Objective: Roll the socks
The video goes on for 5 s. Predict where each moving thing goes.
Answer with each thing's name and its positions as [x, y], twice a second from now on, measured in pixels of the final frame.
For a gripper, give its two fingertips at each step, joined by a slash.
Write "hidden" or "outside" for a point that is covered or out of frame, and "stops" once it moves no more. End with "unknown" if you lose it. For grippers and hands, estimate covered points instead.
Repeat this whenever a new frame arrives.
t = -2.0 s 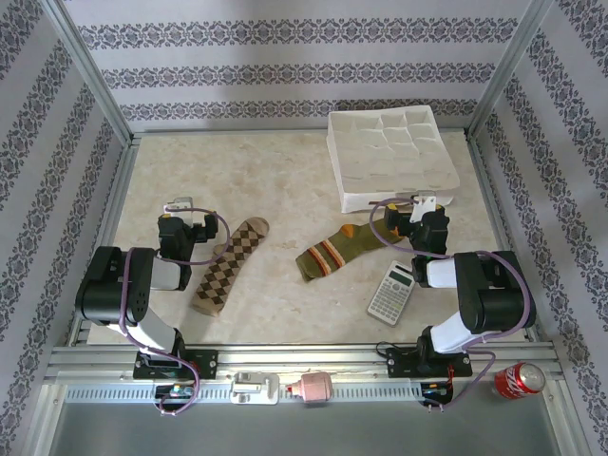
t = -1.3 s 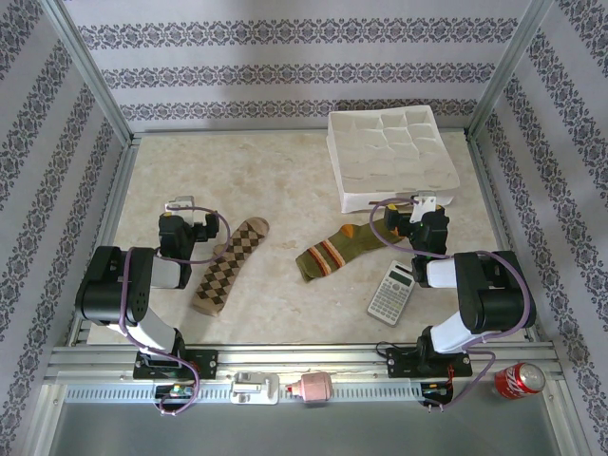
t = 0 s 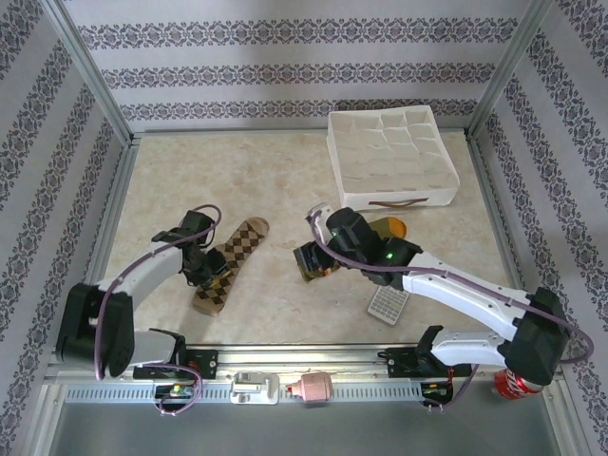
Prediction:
brown argyle sock: [229, 265] [274, 259] [274, 257] [274, 257] [274, 258] [274, 257] [275, 255] [275, 255] [275, 255] [275, 255] [270, 258]
robot's left gripper: [218, 279]/[226, 273] [267, 276]/[272, 271] [228, 247]/[233, 239] [216, 280]/[221, 271] [216, 283]/[222, 274] [221, 283]/[226, 275] [239, 295]/[244, 287] [249, 292]/[254, 281] [250, 294]/[255, 283] [254, 288]/[254, 288] [246, 297]/[246, 297]
robot's right gripper: [298, 250]/[317, 238] [290, 281]/[302, 256] [268, 317]/[269, 297] [254, 306]/[255, 292] [255, 299]/[255, 299] [262, 289]/[262, 289] [267, 288]/[267, 288] [266, 289]/[266, 289] [266, 288]/[266, 288] [272, 296]/[279, 284] [267, 316]/[266, 297]

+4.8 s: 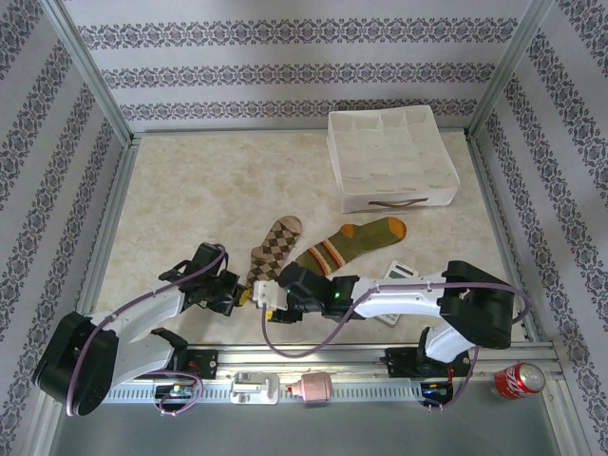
robot's left gripper: [247, 296]/[247, 296] [247, 297]/[247, 297] [243, 296]/[244, 292] [232, 297]/[236, 282] [240, 297]/[245, 282] [248, 295]/[251, 287] [243, 299]/[243, 298] [241, 301]/[242, 301] [241, 301]/[241, 300] [236, 301]/[242, 285] [238, 300]/[242, 286]
robot's right gripper: [268, 310]/[271, 290] [263, 309]/[262, 295] [259, 297]/[259, 297] [259, 294]/[259, 294] [258, 292]/[258, 292] [257, 293]/[257, 293] [269, 309]/[273, 298] [260, 318]/[260, 303] [252, 303]/[252, 302] [255, 298]/[255, 298] [255, 294]/[255, 294]

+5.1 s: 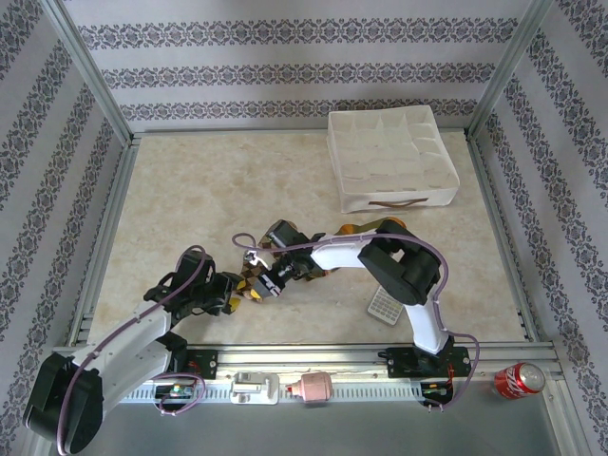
robot's left gripper: [239, 298]/[243, 285] [240, 293]/[243, 281] [239, 295]/[243, 286] [244, 288]/[244, 288] [241, 293]/[241, 293] [242, 293]/[242, 293] [235, 294]/[241, 279] [232, 295]/[237, 279] [239, 292]/[243, 278] [247, 284]/[247, 284] [242, 297]/[242, 297]
robot's right gripper: [255, 294]/[255, 294] [256, 292]/[256, 292] [256, 291]/[256, 291] [261, 292]/[263, 289] [259, 314]/[259, 297] [254, 299]/[254, 292] [255, 292]/[255, 292] [258, 290]/[258, 290] [259, 288]/[259, 288] [262, 287]/[262, 287] [265, 324]/[265, 301]

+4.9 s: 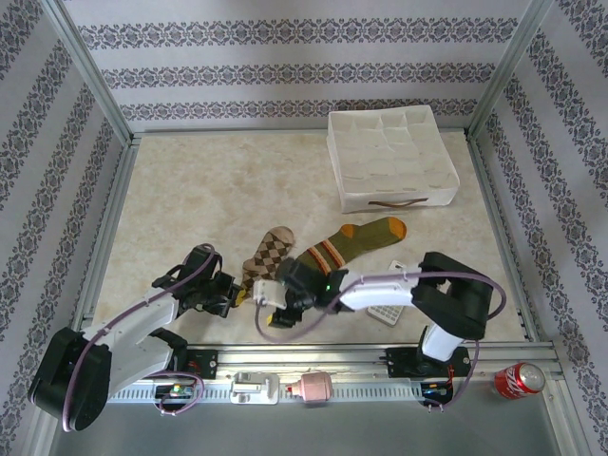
robot's left gripper: [242, 297]/[242, 296] [242, 297]/[242, 297] [237, 301]/[240, 290] [226, 298]/[230, 283] [240, 299]/[246, 284] [245, 295]/[249, 280] [248, 296]/[253, 283] [250, 296]/[250, 296] [249, 298]/[249, 297] [249, 298]/[249, 297] [237, 306]/[246, 283]
robot's right gripper: [270, 318]/[272, 297] [256, 310]/[255, 294] [253, 300]/[253, 300] [258, 299]/[258, 299] [260, 296]/[260, 296] [262, 292]/[262, 292] [263, 290]/[263, 290] [273, 298]/[277, 291] [265, 313]/[266, 292] [261, 301]/[261, 296] [261, 291]/[261, 291]

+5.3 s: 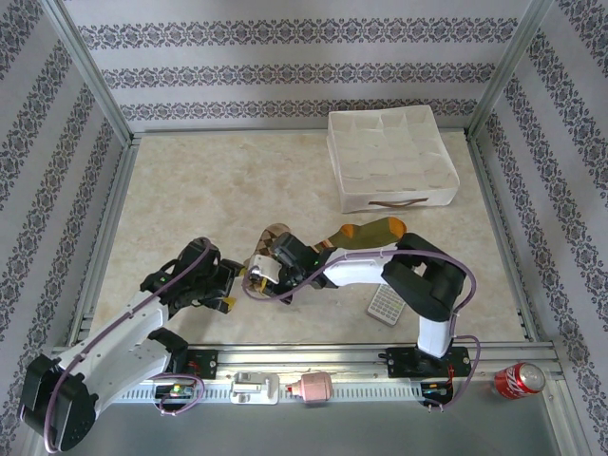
robot's left gripper: [234, 298]/[243, 275] [244, 289]/[249, 277] [249, 283]/[254, 271] [254, 277]/[255, 275] [246, 292]/[246, 292] [244, 295]/[244, 295] [244, 294]/[244, 294] [229, 297]/[237, 277] [230, 293]/[236, 276] [240, 284]/[246, 269] [245, 289]/[252, 273]
robot's right gripper: [265, 290]/[265, 290] [266, 282]/[266, 282] [266, 280]/[266, 280] [267, 278]/[267, 278] [276, 298]/[281, 283] [258, 310]/[258, 292] [255, 297]/[255, 295] [256, 292]/[256, 292] [259, 286]/[259, 286] [261, 281]/[261, 281] [262, 279]/[262, 279]

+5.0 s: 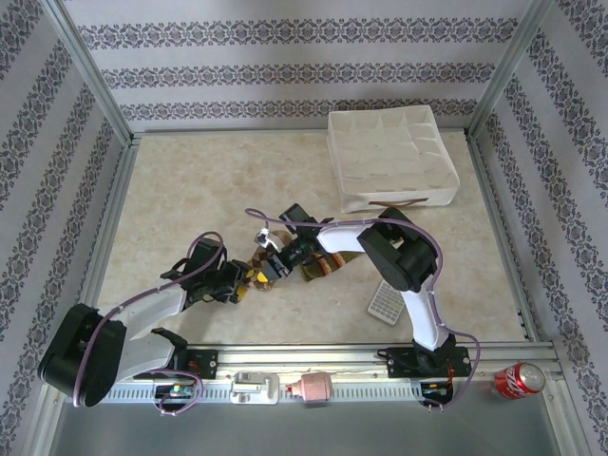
brown argyle sock: [267, 259] [263, 270] [260, 272] [256, 272] [255, 270] [258, 267] [262, 265] [266, 264] [268, 263] [270, 263] [261, 273]
robot's left gripper: [246, 288]/[252, 274] [248, 288]/[248, 288] [241, 296]/[241, 296] [239, 296]/[240, 296] [223, 302]/[233, 280] [225, 290]/[236, 274] [238, 289]/[248, 274] [243, 285]/[253, 271] [245, 287]/[255, 273] [255, 278]/[255, 278] [245, 291]/[246, 291]
robot's right gripper: [262, 279]/[262, 279] [267, 287]/[272, 280] [256, 317]/[257, 295] [252, 300]/[252, 295] [256, 294]/[256, 294] [261, 289]/[261, 289] [263, 286]/[263, 286] [267, 282]/[267, 282] [268, 280]/[268, 280] [269, 281]/[273, 278] [263, 310]/[267, 288]

